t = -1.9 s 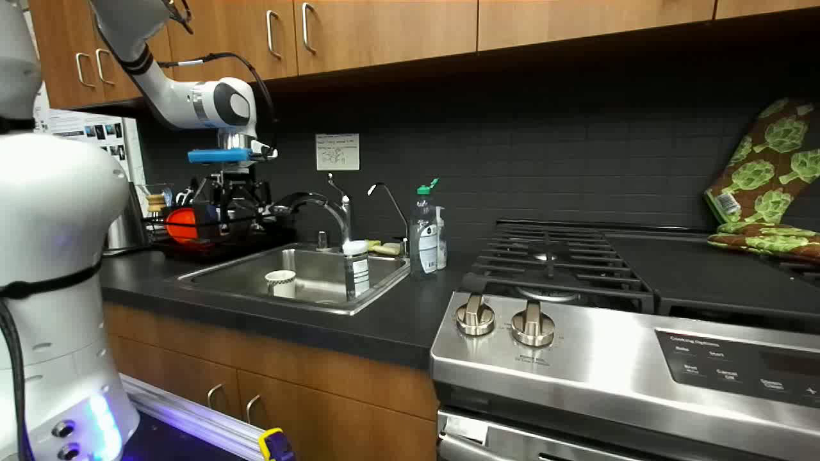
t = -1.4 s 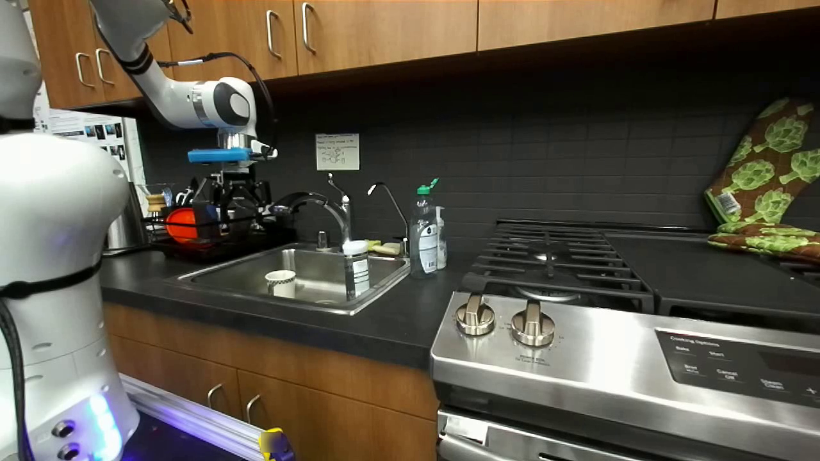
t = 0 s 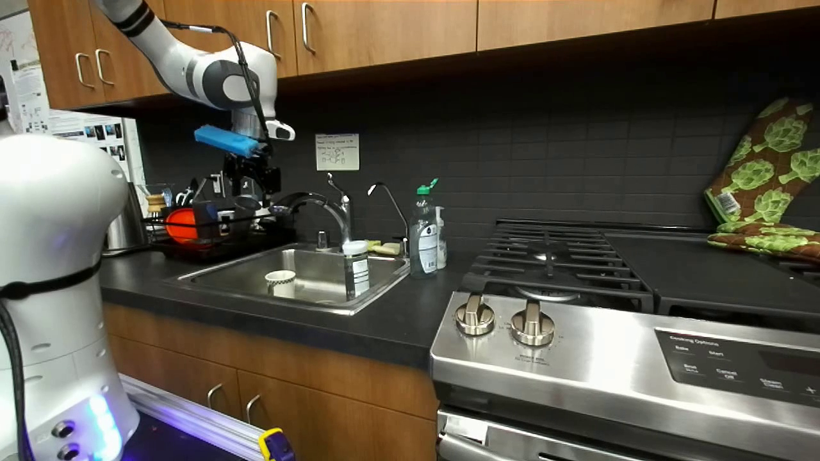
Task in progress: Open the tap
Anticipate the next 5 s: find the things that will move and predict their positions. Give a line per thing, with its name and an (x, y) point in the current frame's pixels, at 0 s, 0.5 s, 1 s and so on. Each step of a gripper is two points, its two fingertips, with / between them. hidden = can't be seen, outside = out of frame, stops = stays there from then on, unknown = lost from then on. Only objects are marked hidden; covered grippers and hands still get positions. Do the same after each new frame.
gripper: (265, 208)/(238, 198) (270, 202)/(244, 182) (280, 195)/(253, 171) (286, 191)/(265, 173) (289, 184)/(284, 180) (300, 179)/(300, 179) (310, 183)/(310, 183) (317, 184)/(316, 184) (321, 184)/(321, 184) (326, 186)/(326, 185) (327, 188)/(327, 187)

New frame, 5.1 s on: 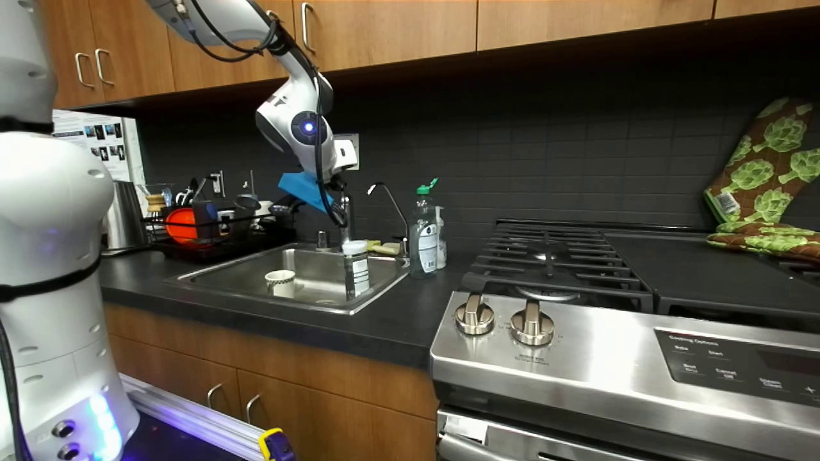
gripper: (327, 188)/(327, 188) (328, 188)/(327, 188) (329, 189)/(329, 189) (330, 189)/(330, 188) (331, 188)/(331, 188) (332, 187)/(332, 187) (332, 185)/(332, 185) (333, 178)/(332, 178) (334, 155)/(334, 155) (334, 160)/(334, 160) (337, 169)/(336, 168)

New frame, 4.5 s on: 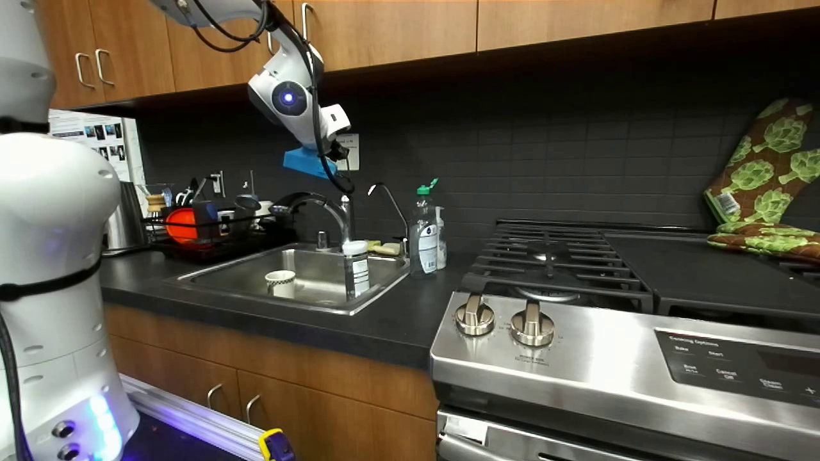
gripper: (334, 159)/(334, 159) (336, 168)/(336, 168) (333, 176)/(333, 176) stops

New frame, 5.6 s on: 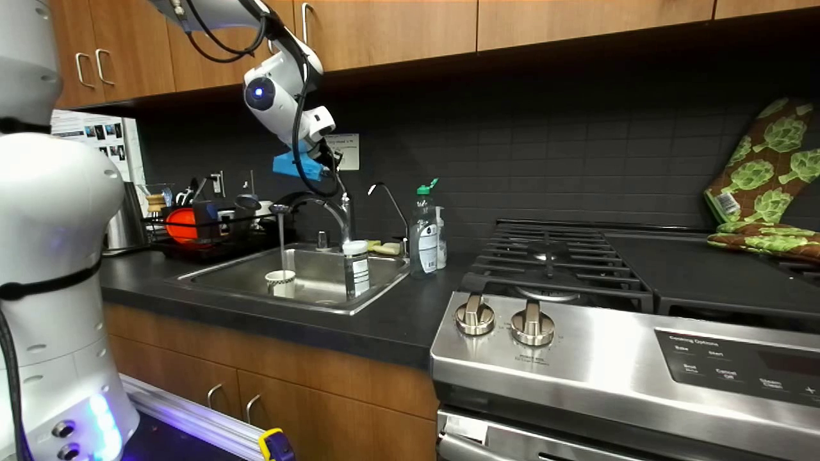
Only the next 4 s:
gripper: (334, 170)/(334, 170) (333, 170)/(332, 170) (315, 191)/(315, 191) (309, 191)/(309, 190) (307, 192)/(307, 192) (299, 218)/(299, 218) (284, 228)/(284, 228) (260, 243)/(260, 243) (244, 245)/(244, 245)

